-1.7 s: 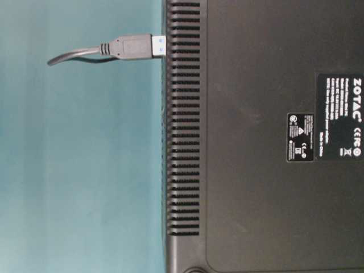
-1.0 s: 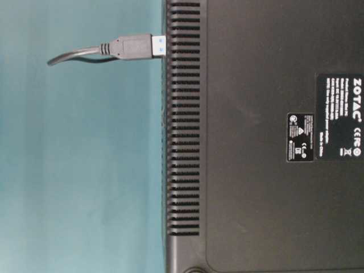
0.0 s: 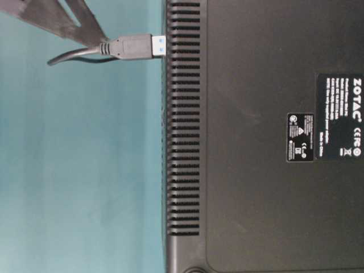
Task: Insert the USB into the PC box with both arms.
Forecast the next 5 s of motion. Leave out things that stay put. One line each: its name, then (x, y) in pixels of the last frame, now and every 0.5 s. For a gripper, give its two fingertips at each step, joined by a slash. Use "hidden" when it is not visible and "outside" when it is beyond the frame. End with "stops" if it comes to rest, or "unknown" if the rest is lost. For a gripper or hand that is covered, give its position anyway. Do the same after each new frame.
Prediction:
black USB cable plug: (135, 47) (135, 47) (135, 47) (129, 65) (122, 83) (116, 101) (122, 114) (129, 119) (133, 121) (133, 124) (134, 120)
robot's right gripper: (63, 30)/(105, 49) (104, 42)/(132, 58) (126, 50)/(145, 63) (132, 53)/(143, 60) (114, 55)/(117, 57) (109, 108)/(110, 109) (113, 125)/(114, 125) (127, 130)/(127, 129) (128, 130)/(128, 129) (134, 127)/(134, 127) (137, 121)/(137, 120)

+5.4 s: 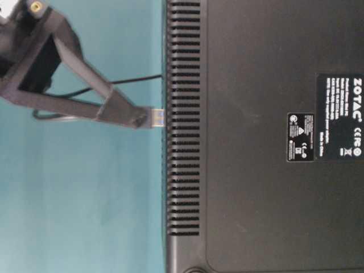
robot's right gripper: (141, 117)/(141, 117) (146, 117)/(146, 117) (148, 118)/(147, 118) (147, 120)/(146, 120) (145, 119)/(141, 119) (103, 119)/(101, 119) (104, 129)/(105, 130) (111, 121)/(113, 121) (113, 123)/(114, 123) (120, 119)/(121, 119) (126, 109)/(126, 109)

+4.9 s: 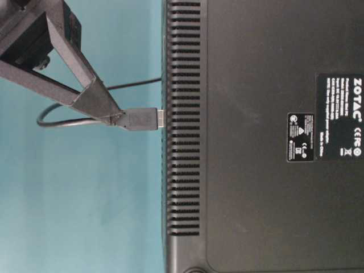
robot's right gripper: (125, 109)/(125, 110) (129, 111)/(130, 111) (133, 109)/(133, 109) (145, 106)/(145, 107) (155, 105)/(155, 105) (157, 105)/(156, 106) (128, 121)/(132, 120) (106, 129)/(111, 126) (108, 130)/(109, 129) (119, 126)/(120, 126) (118, 124)/(119, 124)

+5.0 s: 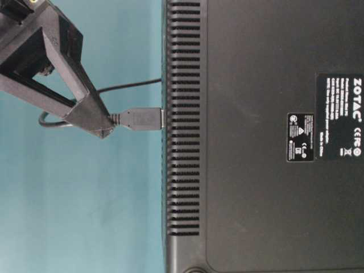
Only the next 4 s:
robot's right gripper: (118, 124)/(120, 124) (123, 124)/(124, 123) (124, 125)/(125, 125) (121, 113)/(130, 112) (98, 85)/(113, 89) (97, 59)/(112, 69) (103, 111)/(107, 112) (120, 103)/(123, 104) unknown

